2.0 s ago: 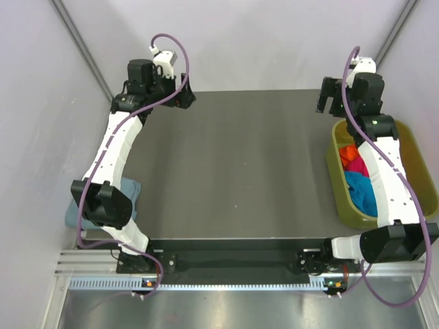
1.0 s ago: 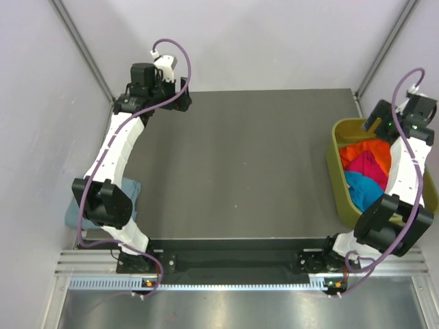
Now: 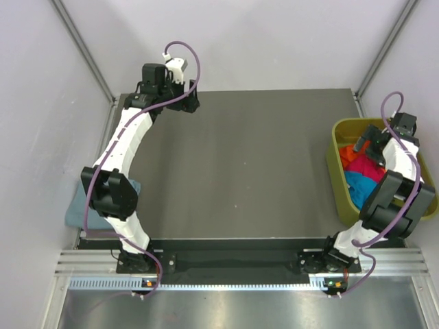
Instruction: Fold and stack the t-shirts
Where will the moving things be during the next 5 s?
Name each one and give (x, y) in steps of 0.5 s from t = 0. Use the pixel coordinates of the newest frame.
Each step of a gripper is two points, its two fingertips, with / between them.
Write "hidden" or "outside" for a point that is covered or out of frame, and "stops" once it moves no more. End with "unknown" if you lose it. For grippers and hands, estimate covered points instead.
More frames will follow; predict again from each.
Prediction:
red t-shirt: (367, 169) (368, 169) (355, 113) (314, 106) (237, 141) (218, 176) (218, 177) (218, 177) (218, 177) (217, 174) (214, 164)
robot's left gripper: (180, 100)/(199, 104) (183, 100)/(203, 105) (182, 90)/(203, 94) (184, 91)/(206, 93) (170, 91)/(194, 93) (178, 127)/(198, 129) (185, 166)/(198, 162) (198, 158)/(198, 158) (188, 163)/(197, 159) (193, 157)/(193, 157) (176, 83)/(176, 83)
robot's right gripper: (357, 153)/(378, 165) (367, 159)/(367, 159) (367, 87)/(367, 87) (315, 58)/(315, 58) (238, 106)/(243, 104) (249, 127)/(259, 121) (243, 130)/(252, 122) (245, 128)/(255, 120) (250, 125)/(260, 117) (253, 122)/(263, 115) (253, 121)/(263, 113)

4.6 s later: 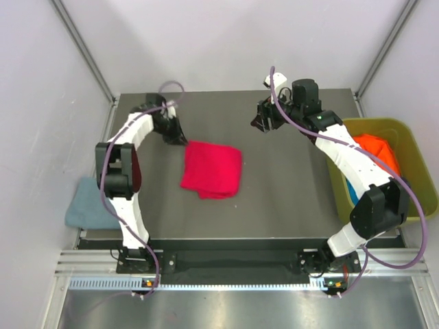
red t-shirt: (211, 169) (214, 163) (217, 157) (198, 141) (207, 120) (224, 123) (226, 121) (225, 111) (223, 106) (233, 102) (231, 101)
robot's left gripper: (188, 144)/(188, 144) (188, 85)/(188, 85) (232, 129)/(232, 129) (177, 132)/(177, 132) (212, 82)/(212, 82) (213, 103)/(213, 103) (220, 76)/(220, 76) (220, 64)/(220, 64) (222, 72)/(222, 72) (226, 57)/(226, 57) (228, 50)/(228, 50)
robot's right gripper: (253, 122)/(263, 114) (253, 121)/(264, 113) (262, 117)/(273, 109) (262, 113)/(273, 107) (271, 107)/(284, 102) (279, 103)/(293, 99) (279, 102)/(292, 99) (278, 102)/(291, 98) (267, 108)/(279, 104) (258, 132)/(267, 128) (238, 155)/(242, 151)

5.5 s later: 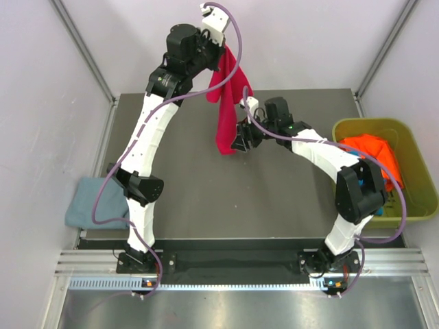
red t-shirt: (229, 98) (227, 98) (217, 97) (216, 93) (221, 91) (227, 107) (224, 142) (228, 144) stops
robot's left gripper: (224, 49)/(224, 49) (220, 47)/(220, 47) (211, 43)/(211, 43) (208, 39)/(208, 39) (196, 31)/(196, 31) (192, 62)/(192, 62) (193, 111)/(193, 111) (197, 123)/(209, 127) (197, 119)/(206, 122) (219, 164)/(228, 168) (222, 169)/(232, 175)
robot's right gripper: (231, 147)/(238, 140) (234, 136)/(234, 136) (239, 118)/(254, 103) (219, 136)/(232, 126) (230, 120)/(230, 120) (259, 109)/(259, 109) (262, 131)/(262, 131) (260, 137)/(270, 134) (263, 131)/(271, 125) (255, 133)/(263, 128) (265, 118)/(273, 113)

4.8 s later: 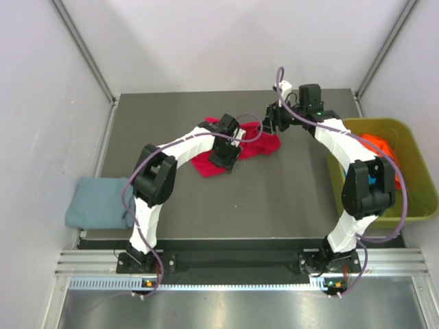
red t-shirt: (228, 144) (228, 144) (228, 144) (230, 143) (233, 132) (228, 130) (227, 131) (227, 129) (228, 127) (224, 135) (222, 162)
robot's left gripper: (220, 168)/(230, 173) (225, 170)/(234, 176) (224, 162)/(231, 167) (225, 164)/(225, 164) (204, 92)/(204, 92) (189, 75)/(189, 75) (190, 76)/(190, 76) (190, 75)/(190, 75) (177, 58)/(177, 58) (132, 32)/(132, 32) (184, 100)/(184, 100)
robot's right gripper: (258, 128)/(267, 123) (268, 115)/(277, 109) (268, 117)/(277, 113) (268, 116)/(277, 111) (268, 125)/(276, 118) (255, 158)/(260, 151) (250, 145)/(255, 138) (257, 138)/(257, 138) (279, 86)/(279, 86) (301, 85)/(301, 85) (263, 120)/(263, 120)

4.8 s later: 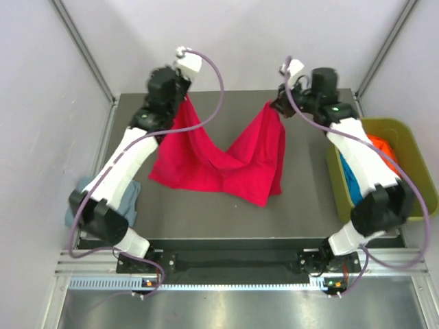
red t-shirt: (222, 160) (224, 166) (217, 162) (216, 161) (216, 161) (216, 161) (215, 160) (217, 147) (233, 123) (251, 125) (260, 144)
robot's left gripper: (178, 77)/(178, 77) (181, 103)/(181, 103) (178, 85)/(178, 85) (179, 87)/(179, 87) (179, 88)/(179, 88) (179, 88)/(179, 88) (179, 89)/(179, 89) (165, 66)/(165, 66) (135, 48)/(135, 48) (122, 64)/(122, 64) (70, 58)/(70, 58)
robot's right gripper: (271, 104)/(271, 104) (263, 118)/(275, 112) (275, 166)/(281, 152) (271, 204)/(268, 191) (270, 204)/(267, 192) (267, 199)/(265, 195) (266, 182)/(266, 182) (291, 95)/(291, 95) (321, 64)/(321, 64) (384, 65)/(384, 65) outside

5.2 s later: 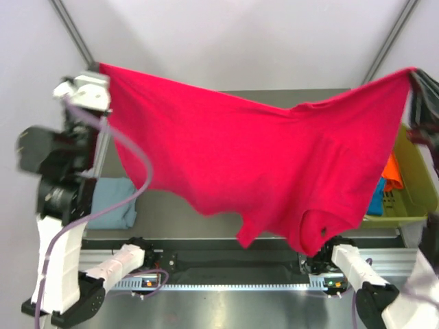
red t-shirt: (263, 155) (246, 177) (238, 171) (237, 157) (235, 154) (234, 153) (233, 155) (233, 161) (232, 165) (232, 170) (232, 170)
robot's left gripper: (98, 60)/(98, 60) (162, 110)/(162, 110) (169, 112)/(169, 112) (166, 101)/(166, 101) (163, 103)/(163, 103) (161, 94)/(161, 94) (159, 105)/(159, 105) (155, 111)/(155, 111) (154, 119)/(154, 119) (155, 132)/(155, 132) (146, 134)/(156, 135)
robot's right gripper: (416, 63)/(416, 63) (312, 88)/(312, 88) (287, 89)/(287, 89) (283, 87)/(283, 87) (280, 86)/(280, 86) (282, 84)/(282, 84) (285, 100)/(285, 100) (290, 108)/(290, 108) (290, 123)/(290, 123) (287, 140)/(287, 140) (281, 144)/(286, 142)

